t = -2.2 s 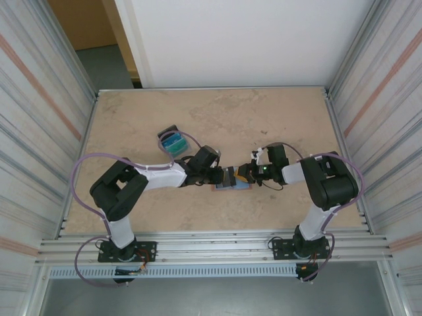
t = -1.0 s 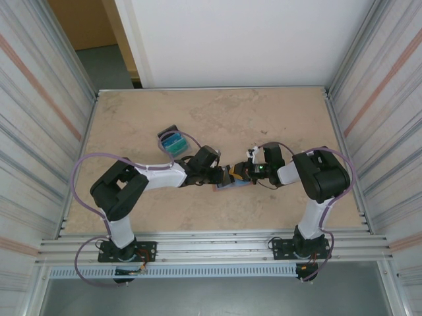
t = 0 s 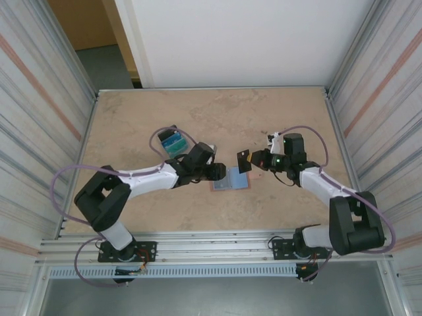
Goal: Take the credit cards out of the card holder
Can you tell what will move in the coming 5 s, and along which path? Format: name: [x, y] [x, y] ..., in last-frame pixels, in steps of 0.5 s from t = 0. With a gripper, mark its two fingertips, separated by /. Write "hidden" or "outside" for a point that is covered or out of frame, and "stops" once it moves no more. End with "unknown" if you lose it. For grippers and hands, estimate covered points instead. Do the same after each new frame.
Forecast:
black credit card: [244, 161] [240, 158] [230, 159] [222, 156] [216, 151] [209, 146] [210, 143] [213, 146] [218, 156] [211, 152] [200, 144]
robot's left gripper: [215, 169]/[225, 169] [205, 149]/[220, 154] [212, 144]/[221, 155] [223, 159]/[224, 160] [218, 159]/[218, 159] [205, 148]/[205, 148] [209, 144]/[209, 144] [204, 141]/[210, 147] [211, 145]/[216, 153] [216, 157]/[216, 158] [198, 143]/[198, 143]
robot's right gripper: [248, 157]/[248, 157] [243, 154]/[244, 154] [232, 153]/[232, 153] [227, 156]/[227, 156] [233, 152]/[238, 146] [230, 150]/[235, 146] [213, 143]/[215, 140] [216, 144]/[216, 144] [219, 155]/[219, 154] [219, 160]/[219, 160] [219, 160]/[225, 150]

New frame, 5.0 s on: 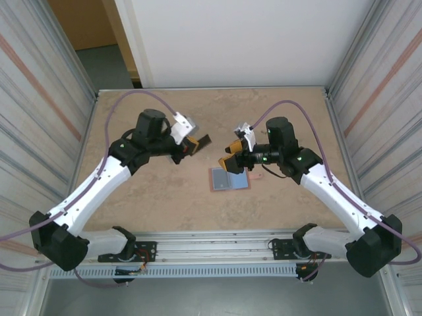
black credit card: [200, 144] [173, 129] [168, 127] [169, 128] [169, 130] [171, 130] stops
robot's left gripper: [197, 142]/[197, 142] [170, 126]/[170, 126] [166, 124]/[166, 124] [168, 126]/[168, 126] [168, 129]/[168, 129] [170, 131]/[170, 131] [177, 130]/[177, 130] [171, 126]/[174, 129] [159, 110]/[176, 125] [149, 145]/[173, 148] [142, 158]/[165, 155]
robot's right gripper: [219, 160]/[225, 149] [229, 145]/[245, 133] [243, 136]/[262, 130] [244, 136]/[265, 131] [245, 135]/[265, 131] [245, 135]/[265, 131] [246, 134]/[267, 132] [247, 134]/[267, 132] [242, 149]/[260, 148] [226, 172]/[240, 169] [215, 181]/[227, 178]

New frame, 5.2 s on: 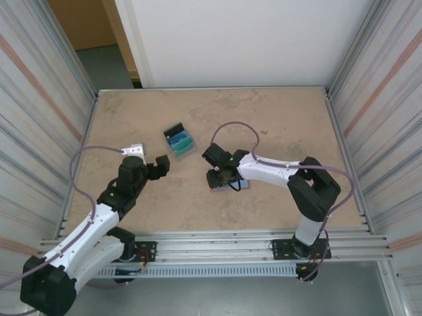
robot's left gripper: [141, 159]/[163, 155] [140, 160]/[163, 155] [140, 160]/[163, 155] [139, 155]/[161, 150] [139, 150]/[161, 147] [137, 149]/[160, 146] [138, 149]/[161, 146] [139, 149]/[162, 146] [140, 149]/[162, 146] stops
robot's right gripper: [211, 181]/[222, 177] [211, 181]/[222, 177] [212, 182]/[222, 179] [214, 182]/[219, 180] [213, 186]/[219, 184] [220, 183]/[225, 181] [215, 184]/[222, 181] [215, 188]/[223, 185] stops

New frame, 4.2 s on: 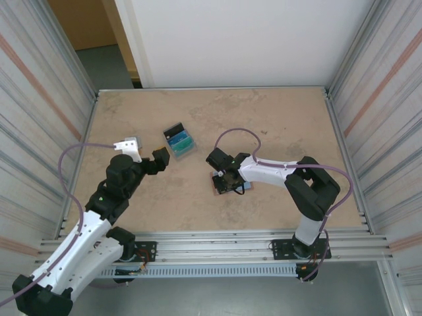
pink card holder with blue sleeves: [231, 181] [231, 181] [231, 181] [232, 180] [236, 177] [239, 175] stops
dark grey credit card: [222, 182] [222, 182] [222, 182] [223, 181] [227, 179] [230, 176] stops
robot's left gripper: [140, 149]/[163, 146] [143, 148]/[165, 145] [143, 148]/[165, 145] [144, 148]/[166, 145] [157, 143]/[181, 145] [160, 142]/[184, 145] [163, 143]/[187, 146] [171, 148]/[195, 152] [186, 158]/[209, 164] [200, 165]/[221, 172] [203, 166]/[224, 173]
robot's right gripper: [219, 188]/[223, 186] [215, 189]/[225, 185] [216, 190]/[225, 186] [219, 188]/[223, 186] [225, 182]/[229, 181] [234, 178]/[240, 177] [245, 172]/[252, 172] [261, 173]/[267, 173] [252, 166]/[257, 167] [237, 172]/[240, 172] [235, 173]/[238, 174]

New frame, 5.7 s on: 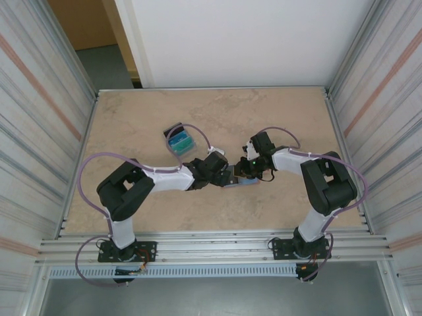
robot's right gripper: [233, 173]/[236, 174] [233, 174]/[234, 174] [236, 173]/[236, 173] [239, 173]/[240, 173] stops

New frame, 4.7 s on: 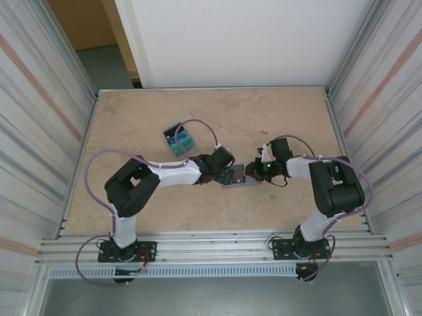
robot's right gripper: [243, 172]/[244, 173] [240, 171]/[241, 172] [237, 168]/[238, 170] [240, 167]/[240, 169] [239, 165]/[239, 167] [238, 166]/[238, 167] [241, 166]/[241, 166] [242, 166]/[243, 168] [238, 168]/[240, 170] stops

